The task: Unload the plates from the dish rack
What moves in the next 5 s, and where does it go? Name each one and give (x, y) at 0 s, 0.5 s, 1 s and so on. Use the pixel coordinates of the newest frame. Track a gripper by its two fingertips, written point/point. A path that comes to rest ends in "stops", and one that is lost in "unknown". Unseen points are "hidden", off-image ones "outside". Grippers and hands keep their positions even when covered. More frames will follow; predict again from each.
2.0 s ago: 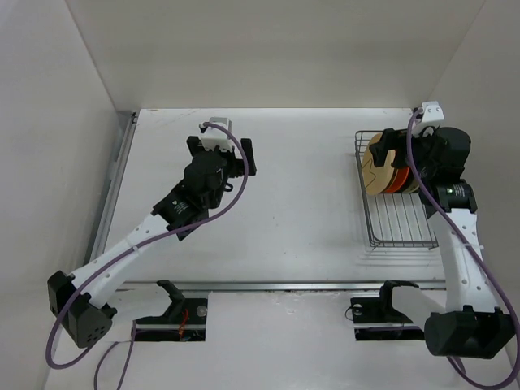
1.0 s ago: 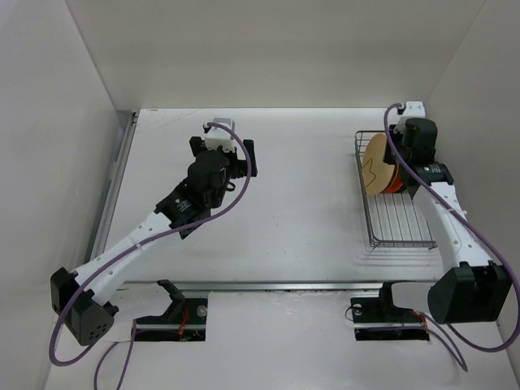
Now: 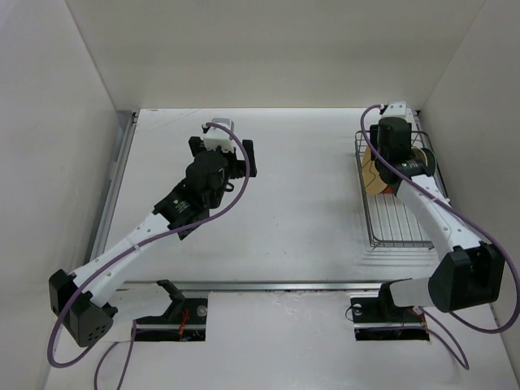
large tan plate: (379, 164) (378, 165) (377, 164) (381, 157) (382, 149) (345, 161) (314, 179) (306, 183) (295, 179) (295, 182) (301, 196)
robot's left gripper: (217, 147)/(252, 150) (219, 147)/(253, 150) (219, 147)/(253, 150) (219, 147)/(253, 151) (220, 147)/(254, 151) (235, 150)/(266, 158) (266, 165)/(290, 180) (279, 173)/(281, 174) (265, 165)/(267, 165) (270, 181)/(272, 182) (277, 188)/(279, 188)
robot's right gripper: (384, 146)/(402, 146) (384, 153)/(398, 152) (396, 154)/(396, 154) (408, 152)/(409, 151) (416, 142)/(417, 142) (385, 135)/(386, 135) (337, 160)/(337, 160) (333, 162)/(335, 161) (334, 157)/(361, 145) (341, 150)/(371, 141) (342, 149)/(372, 141)

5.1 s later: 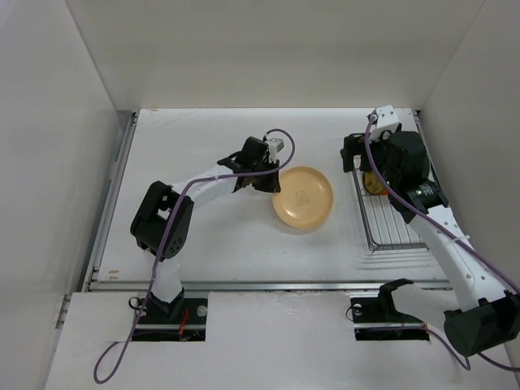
large tan plate: (302, 197) (307, 205) stops
yellow patterned plate with dark rim: (377, 174) (377, 174) (377, 174) (377, 174) (377, 174) (377, 174) (379, 173) (381, 172) (393, 153) (359, 166) (322, 185)
robot's left gripper: (278, 189)/(280, 189) (281, 194)/(284, 194) (274, 191)/(285, 194) (256, 153)/(279, 159) (254, 155)/(277, 161) (254, 155)/(278, 161) (254, 155)/(278, 161) (254, 155)/(278, 161) (255, 156)/(279, 162) (275, 165)/(293, 175) (286, 174)/(297, 182)
robot's right gripper: (342, 149)/(372, 141) (345, 148)/(376, 140) (363, 141)/(396, 138) (381, 158)/(407, 153) (388, 162)/(404, 159) (388, 169)/(399, 167) (394, 165)/(395, 165) (400, 163)/(400, 163) (414, 149)/(415, 149) (360, 157)/(360, 157) (335, 173)/(336, 173)

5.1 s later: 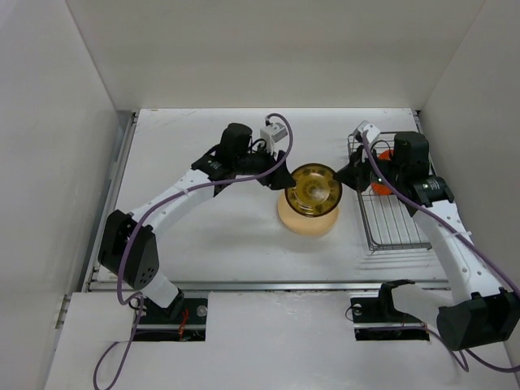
yellow patterned plate with dark rim: (313, 190) (311, 191) (259, 150) (256, 159) (255, 166) (255, 173) stops
robot's left gripper: (288, 176)/(296, 183) (293, 183)/(294, 184) (242, 155)/(243, 154) (237, 172)/(238, 171) (238, 176)/(239, 175) (239, 177)/(241, 177) (240, 183)/(242, 181) (235, 182)/(251, 175) (232, 160)/(253, 155) (239, 149)/(259, 148) (239, 150)/(259, 150)
robot's right gripper: (333, 175)/(334, 174) (323, 185)/(337, 167) (334, 165)/(358, 151) (337, 163)/(363, 149) (338, 162)/(364, 148) (338, 162)/(364, 148) (340, 161)/(366, 147) (348, 156)/(376, 145) (378, 150)/(410, 147) (397, 163)/(417, 160) (397, 167)/(412, 165)

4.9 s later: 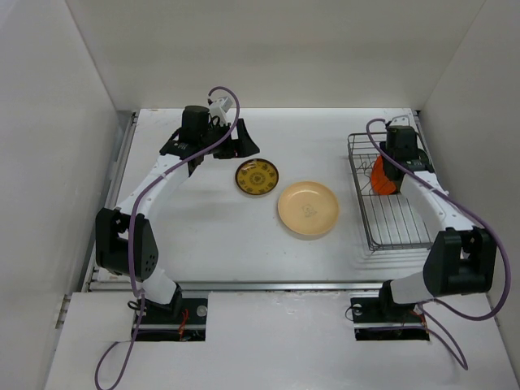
orange plate: (385, 174) (385, 174) (387, 172) (393, 163) (402, 150) (351, 153) (320, 161) (297, 163) (290, 164) (281, 159) (254, 148)
robot's left gripper: (239, 150)/(259, 149) (239, 150)/(259, 150) (239, 150)/(259, 150) (239, 150)/(259, 150) (240, 150)/(259, 150) (254, 155)/(268, 157) (260, 155)/(270, 159) (267, 163)/(275, 169) (268, 167)/(269, 168) (267, 163)/(268, 164) (238, 160)/(239, 159)
robot's right gripper: (398, 166)/(414, 164) (398, 172)/(408, 170) (404, 168)/(404, 168) (410, 164)/(410, 164) (424, 156)/(424, 156) (379, 149)/(379, 149) (323, 166)/(323, 166) (315, 154)/(315, 154) (308, 156)/(308, 156) (298, 166)/(311, 150) (333, 143)/(356, 131)

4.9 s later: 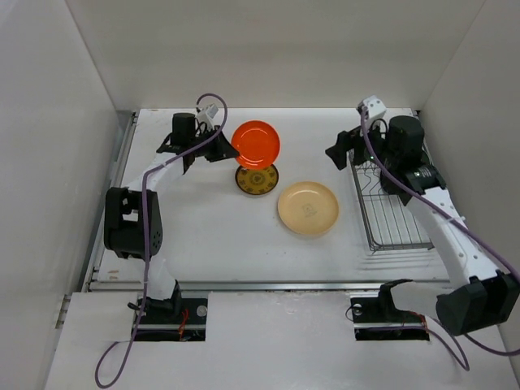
orange plate: (255, 145) (252, 160) (252, 167) (253, 170) (256, 175) stops
black plate: (394, 173) (394, 173) (394, 173) (394, 173) (394, 173) (394, 173) (394, 173) (394, 173) (394, 173) (395, 172) (403, 161)
robot's left gripper: (238, 154)/(240, 154) (236, 168)/(237, 167) (236, 175)/(237, 174) (235, 176)/(238, 175) (228, 178)/(241, 173) (226, 144)/(244, 144) (225, 138)/(244, 140) stops
robot's right gripper: (326, 149)/(348, 137) (343, 141)/(368, 130) (346, 141)/(371, 130) (347, 141)/(373, 129) (369, 133)/(400, 127) (391, 150)/(416, 148) (402, 166)/(417, 164) (403, 172)/(415, 170) (409, 175)/(414, 174) (412, 170)/(413, 169) (423, 163)/(424, 163)

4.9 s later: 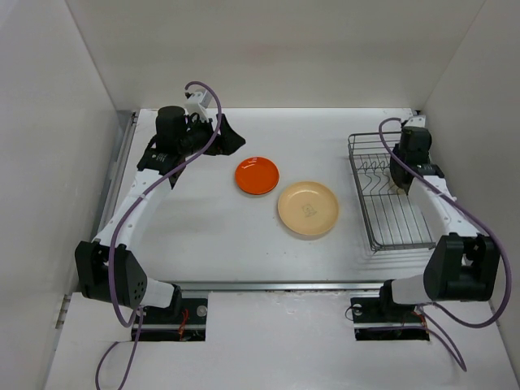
black plate: (402, 164) (408, 144) (327, 157) (291, 160) (278, 163) (266, 161) (257, 162) (254, 168) (254, 171) stops
robot's left gripper: (226, 138)/(244, 140) (231, 139)/(248, 142) (252, 152)/(263, 159) (253, 156)/(264, 163) (259, 163)/(261, 164) (257, 162)/(259, 163) (246, 167)/(248, 167) (243, 172)/(246, 172) (240, 172)/(249, 171) (232, 170)/(251, 169) (224, 168)/(246, 167)
robot's right gripper: (420, 165)/(421, 165) (428, 150)/(429, 150) (348, 152)/(349, 152) (307, 151)/(308, 151) (289, 154)/(289, 154) (285, 163)/(296, 151) (343, 142)/(365, 135) (352, 142)/(374, 135) (354, 141)/(376, 135) (357, 141)/(379, 135) (382, 142)/(407, 138)

